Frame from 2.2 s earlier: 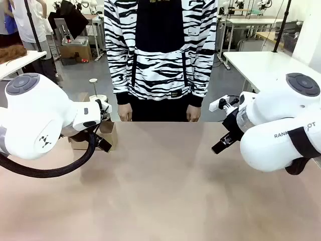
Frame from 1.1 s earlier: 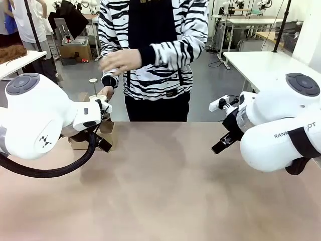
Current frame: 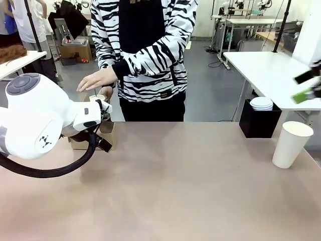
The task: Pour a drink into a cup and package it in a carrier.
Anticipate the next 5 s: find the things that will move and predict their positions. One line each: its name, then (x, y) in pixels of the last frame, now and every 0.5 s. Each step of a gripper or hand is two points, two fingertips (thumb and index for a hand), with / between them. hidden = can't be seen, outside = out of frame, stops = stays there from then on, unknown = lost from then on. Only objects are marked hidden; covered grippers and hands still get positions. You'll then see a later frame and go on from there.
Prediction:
glass French press: (101, 112) (101, 112) (101, 112) (101, 112) (101, 112) (101, 112) (101, 112) (101, 112) (101, 112) (101, 112) (110, 101)
hand on the left: (101, 94)/(104, 102) (101, 94)/(104, 103) (101, 94)/(104, 103) (101, 94)/(104, 103) (102, 94)/(104, 103) (102, 95)/(104, 103) (102, 95)/(104, 103) (102, 95)/(104, 103) (102, 96)/(104, 103) (102, 96)/(104, 103) (109, 86)/(110, 94)
hand on the right: (89, 89)/(77, 90) (90, 91)/(79, 92) (92, 93)/(80, 93) (93, 94)/(81, 93) (94, 95)/(82, 93) (95, 96)/(84, 93) (96, 97)/(86, 93) (97, 98)/(87, 94) (98, 99)/(88, 95) (98, 99)/(88, 95) (106, 90)/(94, 86)
robot's right gripper: (298, 82)/(295, 99) (317, 88)/(316, 103) outside outside outside outside outside outside (309, 139)/(315, 152) (304, 139)/(311, 152) (301, 138)/(305, 149)

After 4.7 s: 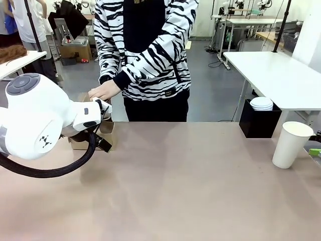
glass French press: (102, 112) (115, 94) (125, 66) (123, 69) (126, 75) (127, 74) (138, 67) (149, 65) (161, 67) (171, 69) (181, 73)
white paper cup: (291, 145) (291, 145) (291, 145) (289, 143) (288, 143) (288, 143) (264, 132) (228, 118) (217, 110) (213, 107) (213, 107)
hand on the left: (103, 96)/(105, 103) (113, 80)/(112, 87) (126, 51)/(123, 58) (120, 51)/(118, 59) (120, 57)/(118, 64) (121, 56)/(120, 63) (132, 49)/(132, 57) (143, 49)/(142, 56) (154, 48)/(152, 57) (165, 51)/(162, 59) (174, 54)/(172, 63)
hand on the right: (99, 99)/(89, 95) (110, 83)/(97, 80) (122, 44)/(113, 41) (126, 45)/(116, 42) (128, 50)/(118, 48) (130, 49)/(121, 47) (143, 41)/(133, 40) (157, 41)/(148, 38) (170, 42)/(163, 39) (179, 44)/(176, 43) (184, 46)/(189, 49)
robot's right gripper: (303, 139)/(309, 152) (299, 137)/(304, 149) (291, 138)/(296, 150) (282, 138)/(287, 149) (279, 139)/(284, 149) (279, 139)/(284, 149) (259, 129)/(259, 138) (223, 113)/(217, 121) (212, 105)/(205, 110) stops

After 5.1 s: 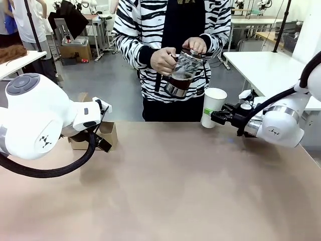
glass French press: (183, 74) (192, 83) (194, 86) (195, 86) (195, 86) (196, 84) (195, 86) (191, 89) (138, 100) (112, 107) (103, 112)
hand on the left: (176, 55)/(174, 64) (191, 63)/(187, 73) (199, 65)/(195, 75) (204, 67)/(199, 75) (207, 66)/(202, 74) (212, 65)/(206, 72) (202, 66)/(197, 75) (183, 74)/(181, 82) (136, 81)/(134, 89) (111, 88)/(111, 95) (102, 95)/(105, 101)
hand on the right: (185, 47)/(191, 50) (193, 54)/(203, 61) (197, 58)/(209, 68) (199, 60)/(212, 71) (200, 60)/(213, 71) (202, 61)/(214, 70) (198, 59)/(211, 69) (184, 57)/(193, 67) (142, 76)/(136, 79) (129, 81)/(120, 84) (136, 76)/(133, 85)

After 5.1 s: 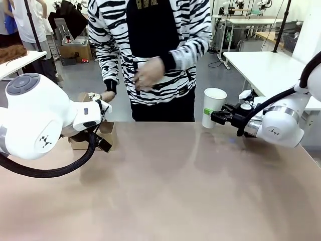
white plastic lid: (261, 102) (261, 102) (261, 102) (262, 81) (216, 91) stops
hand on the left: (100, 97)/(104, 102) (145, 118)/(142, 123) (167, 112)/(169, 118) (195, 119)/(196, 126) (205, 124)/(207, 128) (206, 125)/(207, 127) (206, 125)/(206, 128) (204, 123)/(204, 128) (206, 123)/(204, 128) (206, 123)/(202, 128) (184, 121)/(182, 124)
hand on the right: (137, 75)/(135, 85) (214, 84)/(218, 89) (254, 95)/(265, 100) (253, 75)/(272, 79) (214, 84)/(218, 94) (204, 91)/(211, 99) (205, 93)/(213, 100) (204, 88)/(219, 94) (202, 96)/(210, 102) (207, 92)/(215, 99) (219, 85)/(226, 90)

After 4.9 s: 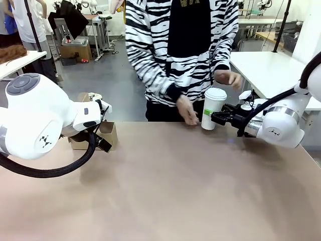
glass French press: (101, 112) (101, 112) (101, 112) (101, 112) (112, 107) (159, 96) (198, 80) (220, 61) (242, 54) (258, 52) (267, 49)
white paper cup: (213, 110) (213, 110) (214, 103) (216, 96) (222, 76) (232, 44) stops
white plastic lid: (216, 94) (216, 94) (217, 86) (219, 77) (226, 52) (237, 12) stops
hand on the left: (197, 121)/(195, 125) (132, 120)/(128, 124) (118, 109)/(117, 113) (104, 98)/(106, 103) (110, 90)/(113, 96) (153, 81)/(152, 90) (189, 70)/(188, 77) (215, 55)/(215, 61) (235, 48)/(234, 54) (250, 45)/(250, 51) outside
hand on the right: (224, 79)/(231, 83) (202, 111)/(205, 117) (203, 115)/(206, 119) (204, 118)/(207, 121) (202, 114)/(202, 118) (197, 104)/(196, 109) outside outside outside outside outside
robot's left gripper: (109, 150)/(92, 139) (109, 150)/(92, 139) (109, 150)/(92, 139) (109, 150)/(92, 139) (109, 150)/(92, 139) (109, 150)/(92, 139) (109, 150)/(92, 139) (109, 150)/(92, 139) (104, 136)/(85, 126) (89, 99)/(65, 93) (92, 96)/(68, 94)
robot's right gripper: (212, 106)/(205, 111) (212, 106)/(205, 111) (212, 106)/(205, 111) (212, 101)/(205, 107) (220, 72)/(214, 77) (229, 39)/(222, 42) stops

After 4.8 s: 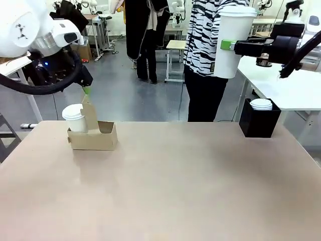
glass French press: (265, 50) (271, 47) hidden hidden hidden hidden hidden hidden hidden hidden hidden
brown cardboard cup carrier: (92, 130) (92, 130) (92, 130) (91, 130) (90, 129) (99, 130) (126, 135) (153, 141) (168, 157) stops
white lidded paper cup: (78, 124) (78, 124) (77, 124) (76, 125) (75, 123) (84, 124) (110, 129) (136, 135) (152, 150) stops
hand on the right: outside outside outside outside outside outside outside (238, 72)/(236, 76) outside outside (209, 70)/(210, 74)
robot's left gripper: (89, 92)/(65, 89) (90, 104)/(77, 103) (87, 101)/(79, 100) (85, 101)/(85, 101) (86, 101)/(85, 101) (87, 91)/(86, 91) (121, 86)/(120, 86) (155, 108)/(154, 108) (171, 127)/(170, 127) (173, 128)/(172, 128) (184, 125)/(163, 124)

